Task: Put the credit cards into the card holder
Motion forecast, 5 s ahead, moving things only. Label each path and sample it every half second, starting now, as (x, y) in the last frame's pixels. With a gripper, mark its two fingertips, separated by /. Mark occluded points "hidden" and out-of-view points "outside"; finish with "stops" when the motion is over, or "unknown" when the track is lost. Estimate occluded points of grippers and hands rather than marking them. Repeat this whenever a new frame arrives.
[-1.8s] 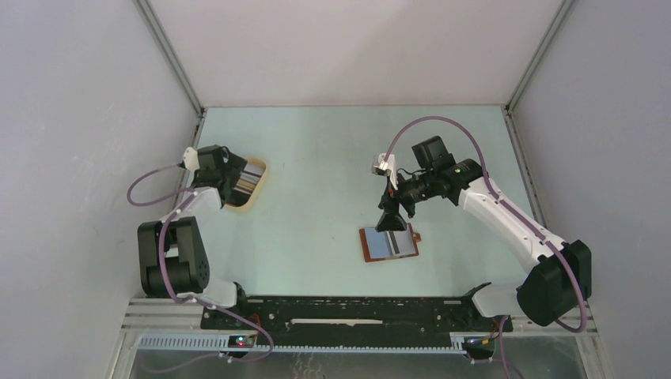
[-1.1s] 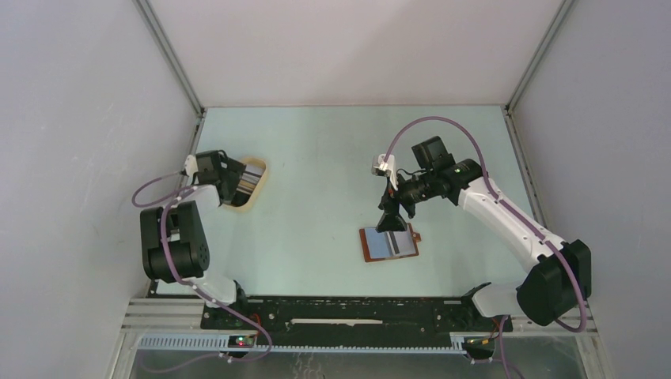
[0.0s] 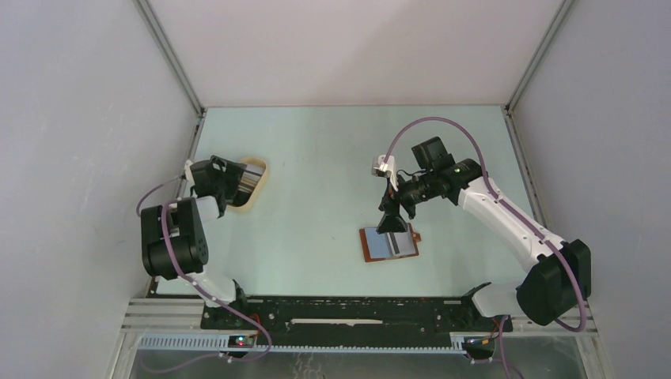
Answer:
beige oval card tray: (246, 184) (246, 184) (246, 184) (246, 184) (246, 184) (246, 184) (246, 184) (246, 185) (251, 186) (271, 191) (292, 198)
robot's left gripper: (238, 185)/(245, 166) (240, 183)/(246, 166) (243, 178)/(248, 162) (245, 182)/(251, 164) (245, 175)/(249, 160) (245, 172)/(249, 160) (243, 160)/(258, 151) (246, 192)/(260, 189) (258, 192)/(259, 192) (284, 197)/(284, 197) (310, 214)/(310, 214)

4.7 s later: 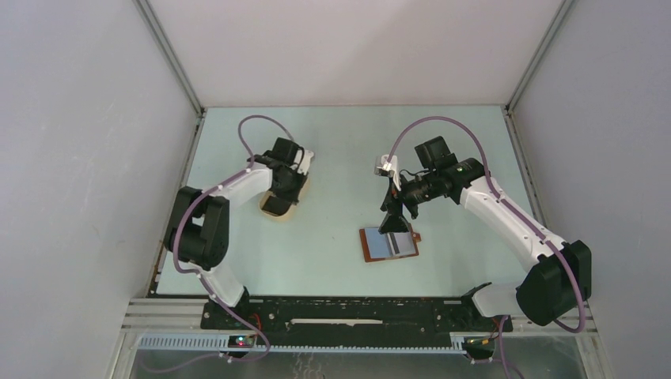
beige oval card tray: (285, 195) (299, 201) (304, 204) stops
robot's left gripper: (296, 203)/(296, 203) (313, 217)/(314, 218) (293, 173)/(317, 181) (274, 183)/(296, 178) (258, 195)/(272, 185) (255, 194)/(268, 183) (254, 194)/(267, 183) (254, 194)/(267, 183) (266, 206)/(277, 194) (279, 207)/(287, 197) (287, 204)/(294, 192)
robot's right gripper: (380, 230)/(382, 209) (380, 230)/(382, 209) (379, 225)/(381, 202) (321, 188)/(326, 168) (307, 199)/(316, 182) (309, 201)/(319, 184) (307, 203)/(318, 185) (307, 202)/(316, 189) (307, 202)/(316, 189) stops

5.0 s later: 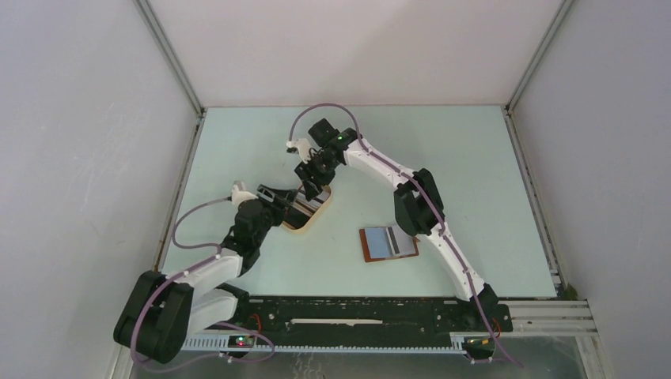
robot's left gripper: (287, 203)/(295, 191) (291, 199)/(296, 186) (293, 193)/(297, 182) (295, 193)/(298, 183) (300, 192)/(302, 183) (301, 191)/(303, 184) (301, 192)/(303, 186) (301, 192)/(303, 187) (301, 190)/(303, 185) (301, 190)/(302, 185) (299, 195)/(301, 190)
robot's right gripper: (310, 197)/(317, 188) (310, 197)/(317, 189) (309, 198)/(316, 190) (308, 197)/(315, 190) (308, 198)/(314, 191) (307, 197)/(314, 190) (307, 197)/(315, 188) (310, 198)/(319, 187) (330, 204)/(337, 190) (345, 214)/(350, 196) (344, 215)/(349, 197)

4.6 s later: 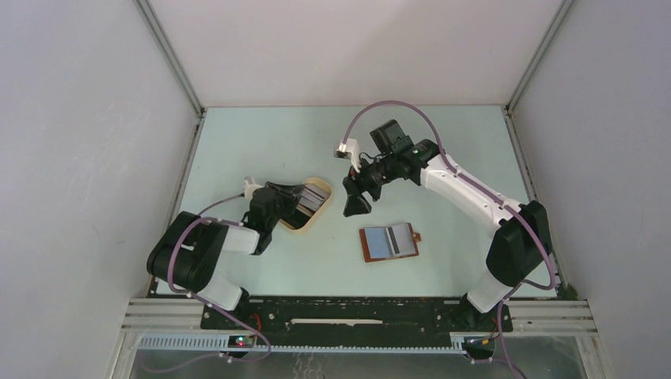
black credit card: (309, 200) (309, 200) (309, 200) (309, 200) (309, 200) (308, 200) (308, 200) (307, 200) (303, 202) (304, 211) (339, 221)
robot's left gripper: (300, 191)/(302, 186) (299, 195)/(300, 190) (298, 194)/(300, 189) (297, 196)/(299, 191) (297, 195)/(297, 193) (296, 195)/(296, 195) (295, 196)/(295, 196) (295, 195)/(295, 195) (293, 195)/(293, 195) (293, 200)/(293, 200) (334, 213)/(334, 213)
robot's right gripper: (345, 214)/(350, 196) (344, 215)/(349, 197) (344, 216)/(348, 198) (343, 217)/(347, 199) (343, 218)/(347, 200) (343, 219)/(346, 201) (343, 220)/(346, 202) (343, 221)/(346, 202) (342, 223)/(344, 205) (345, 228)/(345, 208) (381, 243)/(378, 212)

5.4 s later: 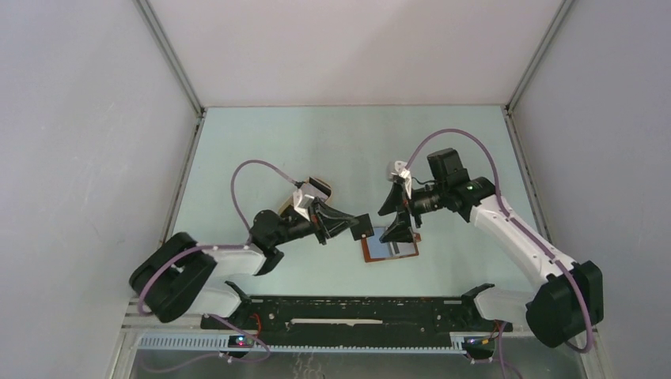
black credit card: (361, 227) (370, 229) (373, 230) (374, 231) (378, 231) (394, 229) stops
robot's left gripper: (358, 219)/(358, 219) (366, 221)/(366, 221) (371, 222)/(371, 222) (371, 223)/(371, 223) (357, 208)/(362, 223) (344, 209)/(351, 218) (356, 231)/(362, 234) (373, 240)/(375, 240) (371, 245)/(371, 245) stops
robot's right gripper: (380, 239)/(378, 214) (376, 236)/(375, 219) (374, 231)/(374, 224) (376, 230)/(376, 227) (382, 226)/(382, 226) (398, 223)/(398, 223) (400, 223)/(400, 223) (399, 225)/(399, 225) stops

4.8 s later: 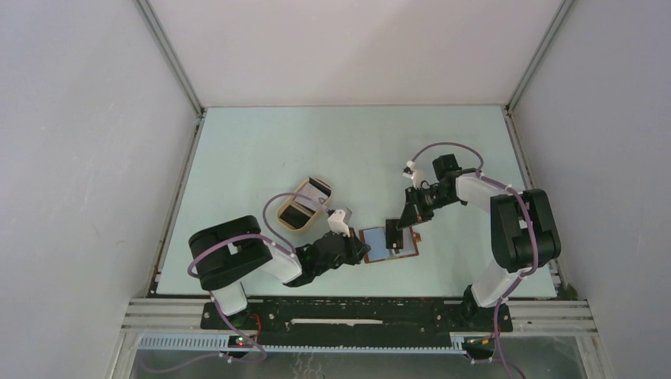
black credit card: (394, 233) (393, 234) (393, 236) (393, 238) (391, 241) (390, 242) (389, 243) (385, 244) (383, 245) hidden hidden
robot's left gripper: (370, 247)/(370, 247) (369, 247)/(369, 247) (369, 246)/(369, 246) (369, 246)/(369, 246) (369, 246)/(369, 246) (369, 246)/(369, 246) (369, 246)/(369, 246) (369, 246)/(369, 246) (373, 242)/(374, 242) (402, 246)/(405, 247) (398, 248)/(402, 248)
robot's right gripper: (397, 227)/(397, 227) (396, 228)/(396, 228) (396, 228)/(396, 228) (397, 231)/(397, 231) (394, 234)/(394, 234) (392, 235)/(392, 235) (390, 236)/(390, 236) (387, 236)/(387, 236) stops

